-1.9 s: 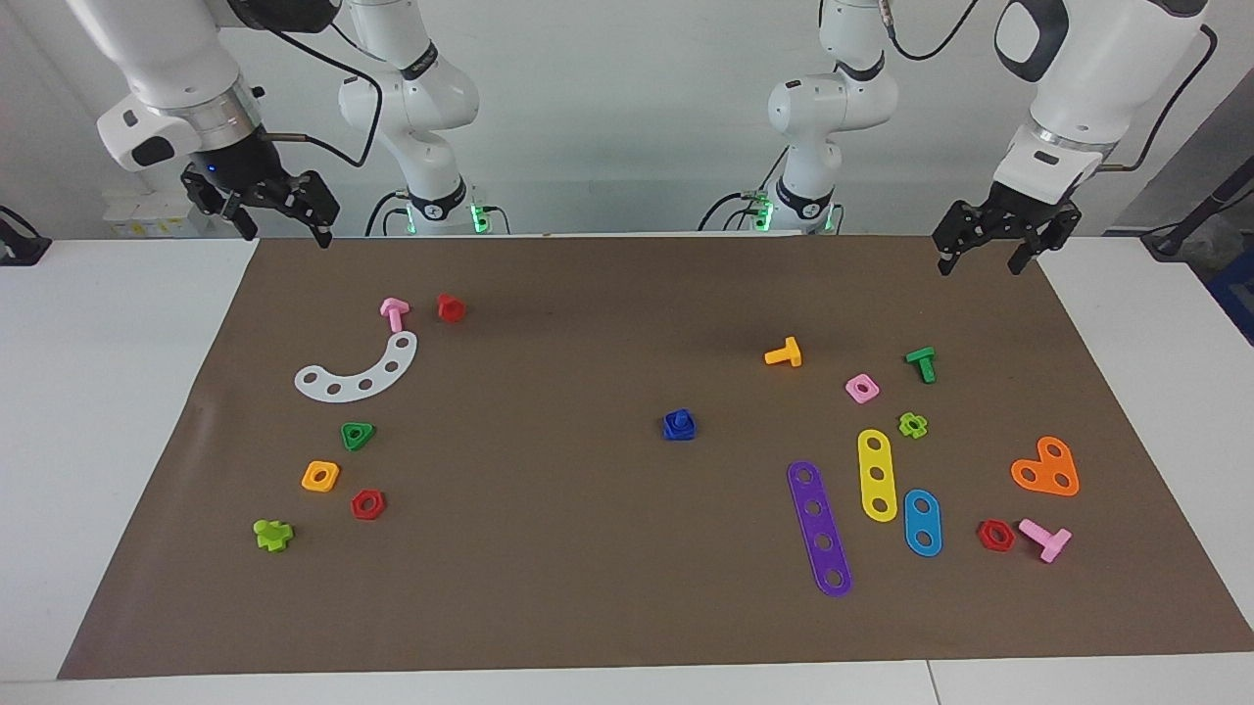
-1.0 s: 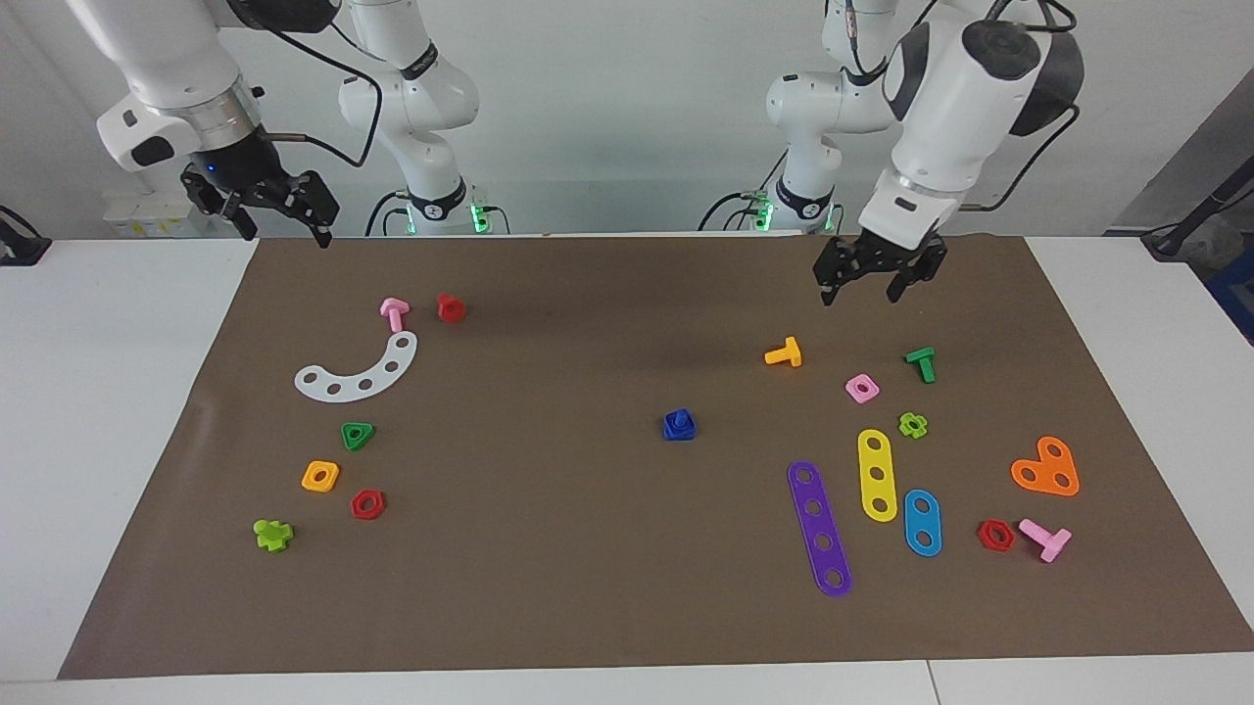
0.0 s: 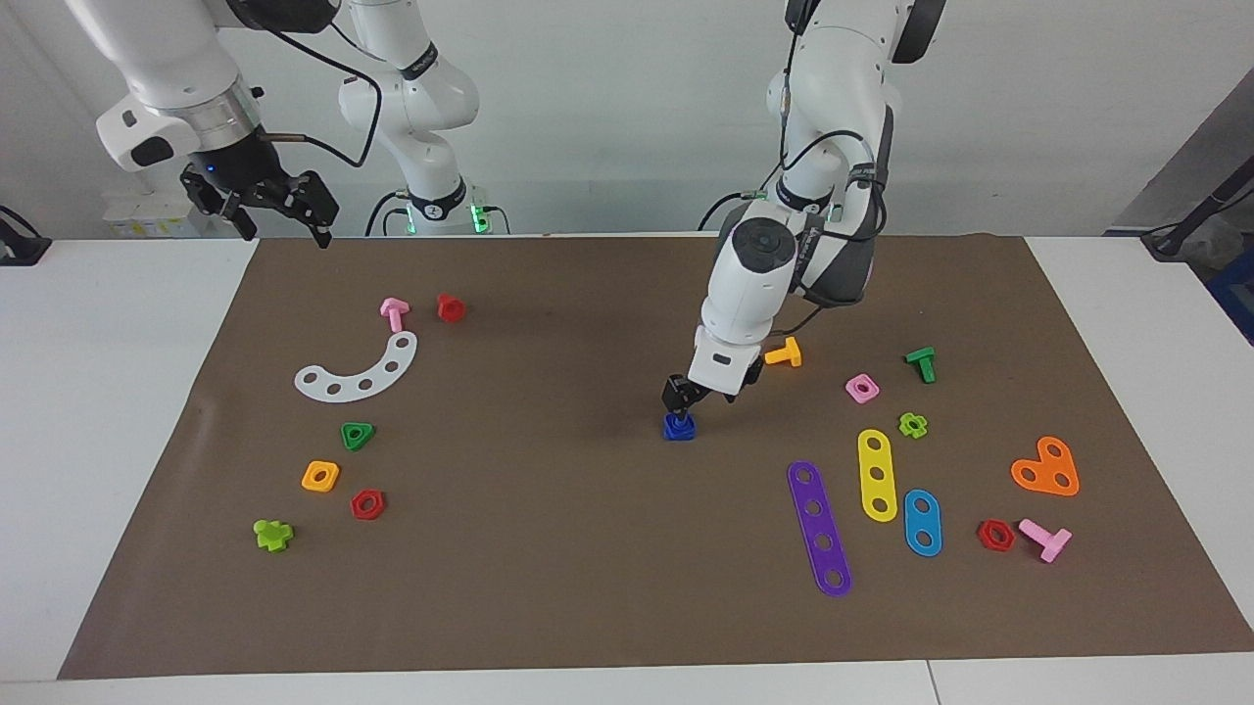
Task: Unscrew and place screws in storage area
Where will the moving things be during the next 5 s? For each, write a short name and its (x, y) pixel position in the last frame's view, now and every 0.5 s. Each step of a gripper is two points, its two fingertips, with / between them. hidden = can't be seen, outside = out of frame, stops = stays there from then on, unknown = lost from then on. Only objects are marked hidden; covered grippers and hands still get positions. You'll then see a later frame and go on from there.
blue square nut: (678, 421) (678, 421) (678, 421) (680, 419) (680, 419) (682, 418) (685, 417) (706, 415) (789, 412) (809, 412) (803, 417)
robot's left gripper: (683, 415)/(728, 398) (673, 429)/(715, 415) (667, 429)/(707, 416) (669, 432)/(708, 421) (669, 434)/(705, 427) (672, 434)/(699, 430) (676, 432)/(701, 427) (691, 432)/(717, 426) (787, 417)/(813, 414) (798, 420)/(824, 419) (800, 407)/(852, 405)
robot's right gripper: (254, 235)/(324, 242) (253, 235)/(323, 242) (249, 234)/(319, 242) (250, 234)/(319, 242) (250, 234)/(319, 242) (249, 234)/(318, 242) (248, 234)/(318, 242) (248, 234)/(317, 242) (329, 261)/(400, 265) (582, 379)/(643, 387) (650, 429)/(700, 431)

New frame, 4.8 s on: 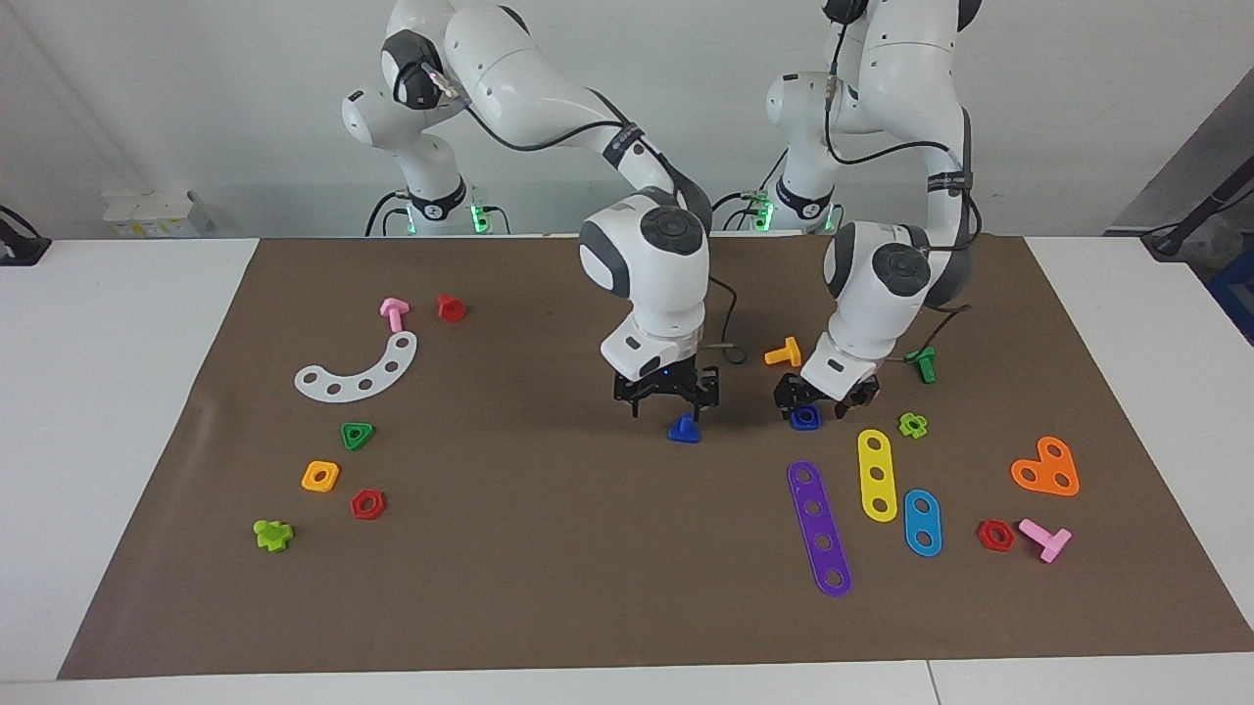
blue triangular-head screw: (684, 429) (684, 429) (677, 429) (545, 429) (439, 422) (410, 423) stops
robot's left gripper: (789, 415)/(837, 414) (868, 384)/(922, 384) (940, 342)/(997, 344) (972, 270)/(1035, 268) (969, 232)/(1035, 230) (976, 230)/(1044, 229) (967, 249)/(1034, 249) (941, 251)/(1008, 254) stops
robot's right gripper: (637, 414)/(692, 418) (672, 423)/(704, 423) (679, 425)/(689, 425) (585, 432)/(598, 431) (414, 413)/(426, 411) (397, 419)/(408, 417) (398, 420)/(415, 418) (341, 391)/(400, 389) (252, 271)/(321, 276) (224, 236)/(296, 243) (231, 239)/(304, 245)

